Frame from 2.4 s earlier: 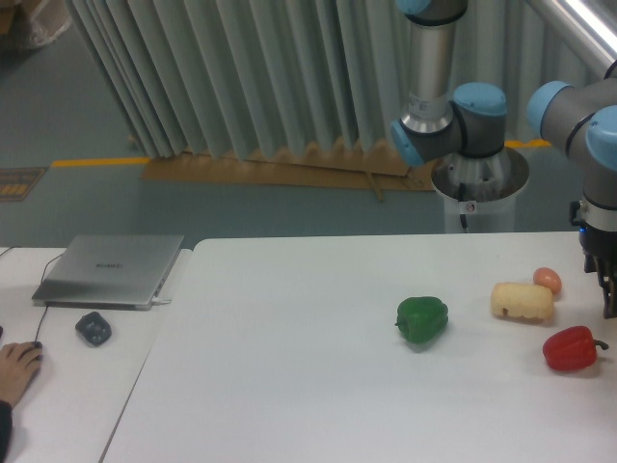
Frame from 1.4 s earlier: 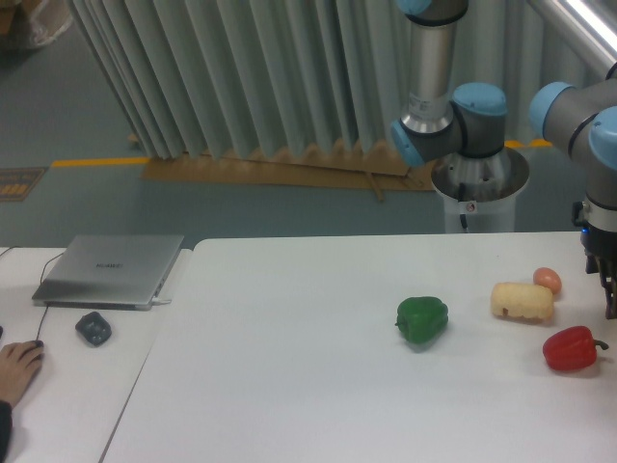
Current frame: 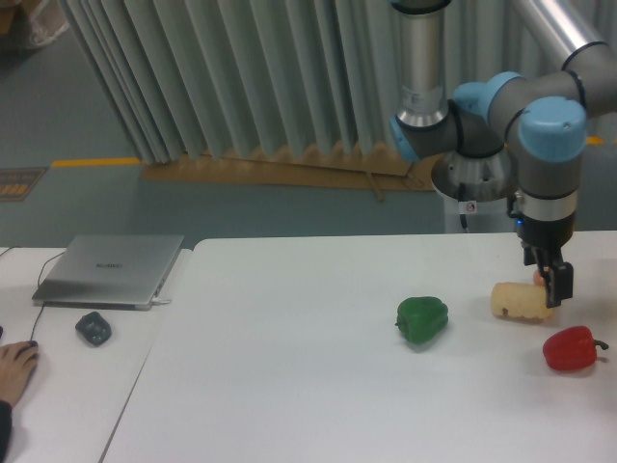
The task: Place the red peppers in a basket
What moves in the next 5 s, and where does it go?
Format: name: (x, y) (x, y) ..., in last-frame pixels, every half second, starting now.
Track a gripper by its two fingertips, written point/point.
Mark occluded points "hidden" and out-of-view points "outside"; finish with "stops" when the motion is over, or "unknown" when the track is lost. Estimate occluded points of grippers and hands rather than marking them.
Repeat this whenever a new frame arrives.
gripper: (562, 300)/(537, 263) (554, 297)/(536, 257) (578, 295)/(553, 257) (593, 308)/(563, 270) (601, 312)/(571, 274) (603, 311)/(572, 274) (604, 312)/(572, 275) (604, 311)/(572, 275) (608, 312)/(575, 276) outside/(576, 290) outside/(586, 312)

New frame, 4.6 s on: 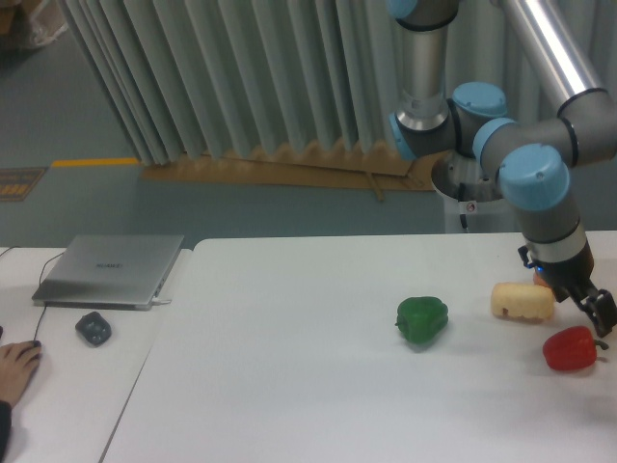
red bell pepper: (571, 349) (571, 349) (571, 349) (574, 350) (577, 351) (608, 316) hidden hidden hidden hidden hidden
gripper: outside/(576, 292) outside/(587, 311) (613, 354)/(584, 313) (603, 366)/(575, 325) (606, 351)/(594, 335) (615, 319)/(601, 306) outside outside outside outside outside

